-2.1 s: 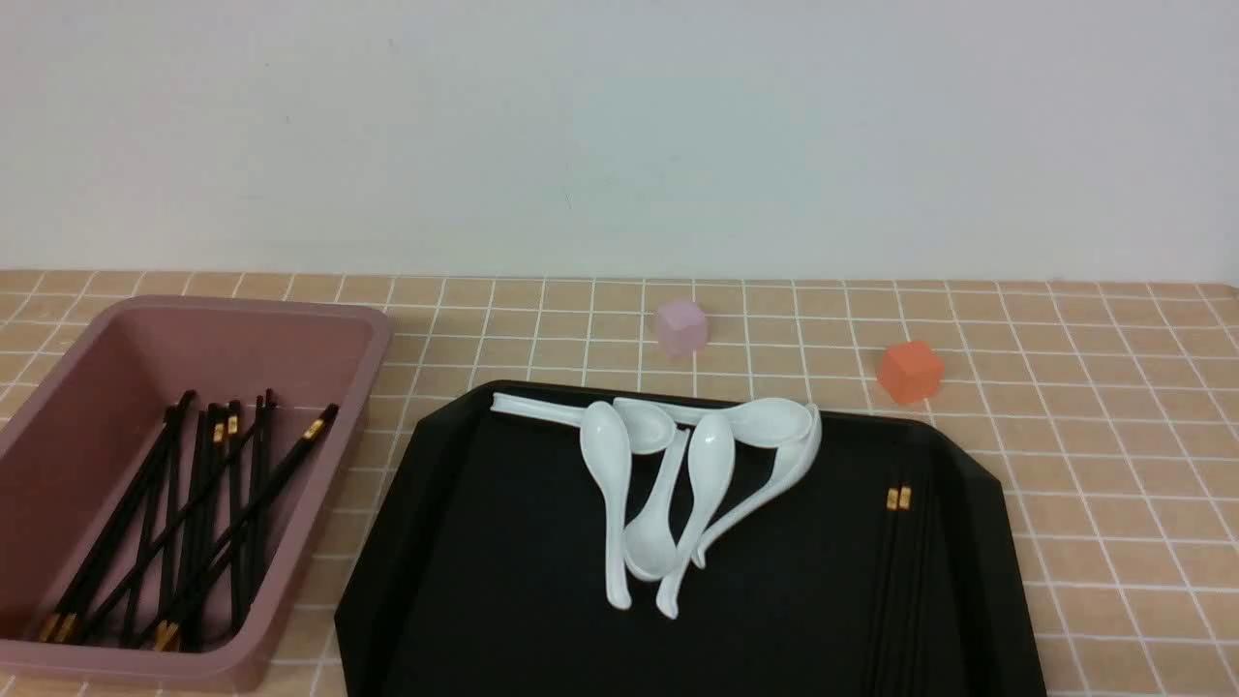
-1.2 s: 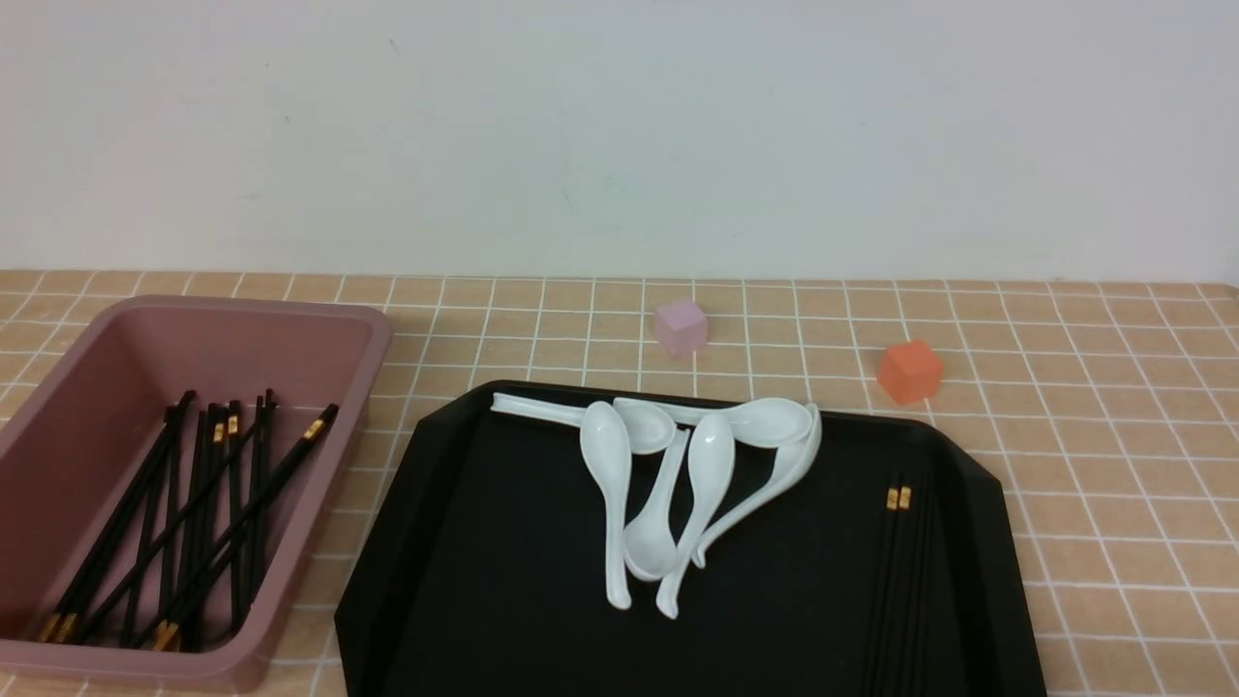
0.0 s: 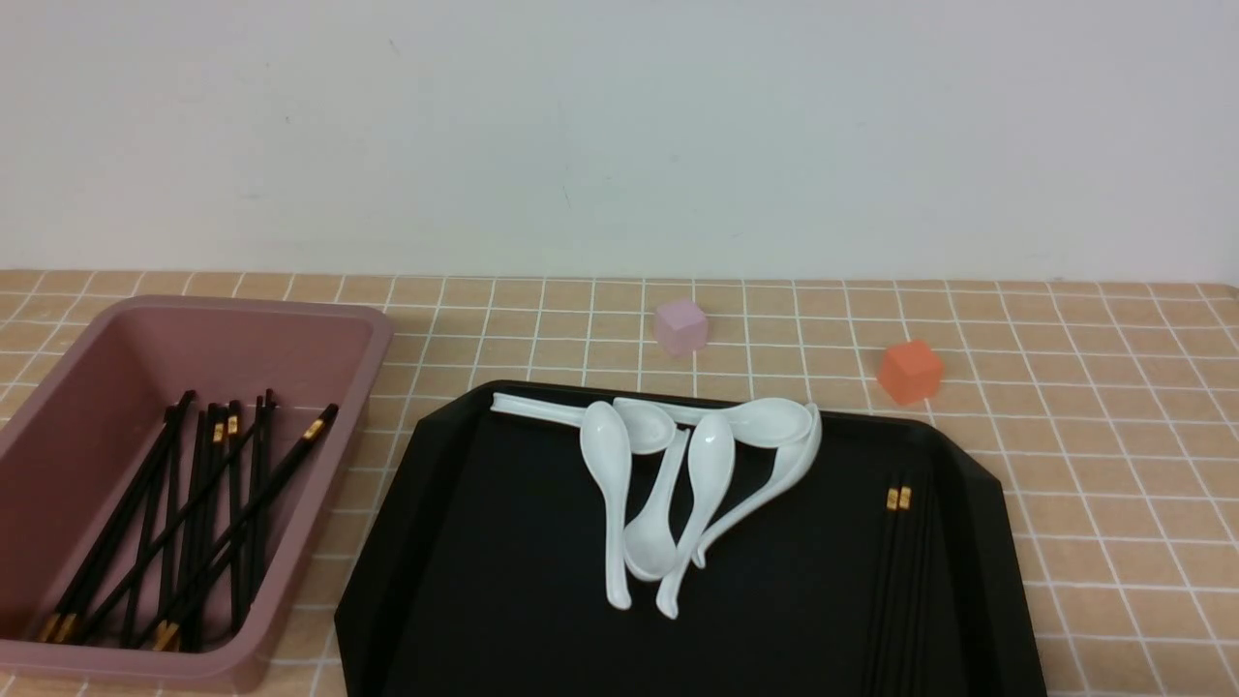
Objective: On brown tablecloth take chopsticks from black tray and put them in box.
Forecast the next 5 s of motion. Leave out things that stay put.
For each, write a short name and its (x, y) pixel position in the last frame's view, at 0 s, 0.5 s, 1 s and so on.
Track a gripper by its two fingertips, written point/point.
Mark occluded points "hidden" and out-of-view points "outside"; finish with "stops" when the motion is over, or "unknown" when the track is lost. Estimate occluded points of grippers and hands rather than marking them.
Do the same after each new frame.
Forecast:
black chopstick pair with gold bands: (918, 600) (918, 600) (918, 600) (918, 600) (918, 600) (918, 600) (918, 600) hidden hidden (945, 544) (836, 352)
black chopstick pair with gold bands: (891, 598) (891, 598) (891, 598) (891, 598) (891, 598) (891, 598) (891, 598) (891, 598) (865, 594) (839, 589) (834, 589)
robot's right gripper: outside outside outside outside outside outside outside outside outside outside (848, 446)/(877, 452)

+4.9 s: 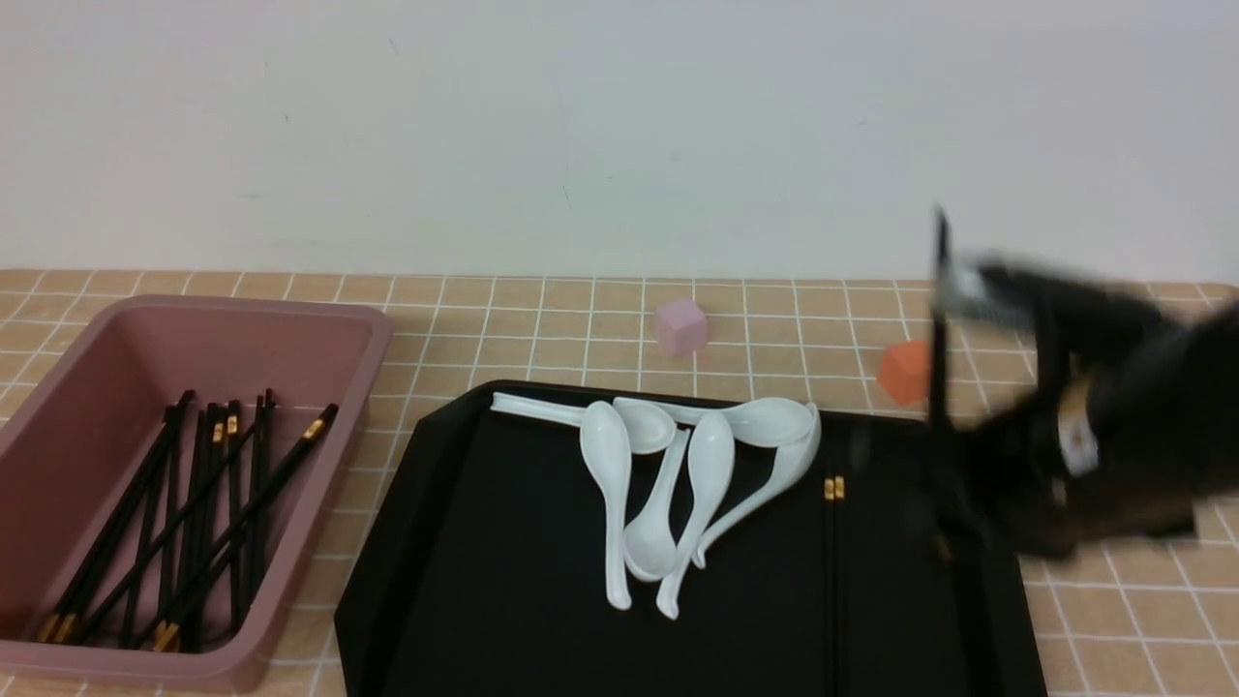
black chopstick pair with gold bands: (941, 383) (414, 225) (178, 374) (183, 459) (166, 538) stops
robot's right gripper: (909, 528)/(939, 536) (432, 415)/(462, 414) (196, 518)/(224, 516) (179, 534)/(240, 530) (198, 457)/(202, 456) outside outside outside outside outside outside

